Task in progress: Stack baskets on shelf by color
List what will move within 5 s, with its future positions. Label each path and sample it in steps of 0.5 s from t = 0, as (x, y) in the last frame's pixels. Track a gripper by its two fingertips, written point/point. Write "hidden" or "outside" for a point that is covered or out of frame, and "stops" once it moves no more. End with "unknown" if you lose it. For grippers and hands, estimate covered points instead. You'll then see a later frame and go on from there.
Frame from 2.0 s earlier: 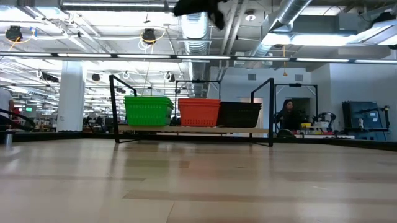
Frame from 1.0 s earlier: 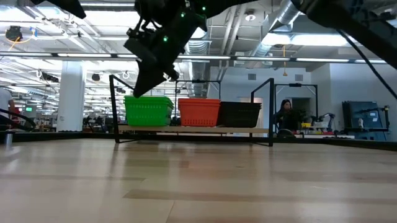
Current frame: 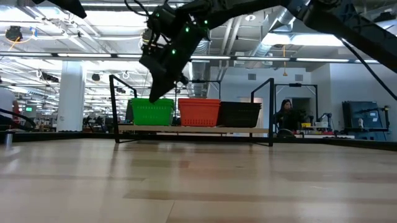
robot's left gripper: (85, 17)/(85, 17) (85, 18)/(85, 18) (85, 18)/(85, 18) (85, 18)/(85, 18) (85, 18)/(85, 18) (85, 18)/(85, 18) (80, 32)/(80, 32) (84, 39)/(84, 39) (84, 38)/(84, 38) (86, 38)/(86, 38) (103, 35)/(103, 35)
robot's right gripper: (150, 98)/(150, 98) (167, 49)/(167, 49) (222, 62)/(222, 62) (215, 107)/(215, 107) (194, 100)/(194, 100) (181, 92)/(181, 92) (198, 30)/(198, 30) outside outside outside outside

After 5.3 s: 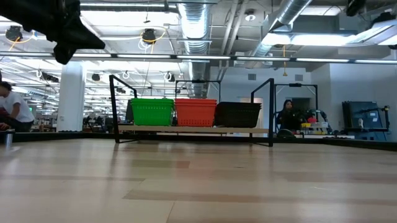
robot's left gripper: (105, 47)/(105, 47) (105, 48)/(105, 48) (103, 58)/(103, 58) (106, 52)/(106, 52) (110, 44)/(110, 44) (108, 52)/(108, 52) (106, 65)/(106, 65) stops
robot's right gripper: outside outside outside/(309, 0) outside (327, 5)/(325, 8) (327, 8)/(325, 11) (326, 28)/(324, 30) (318, 42)/(316, 43) (317, 50)/(316, 51) stops

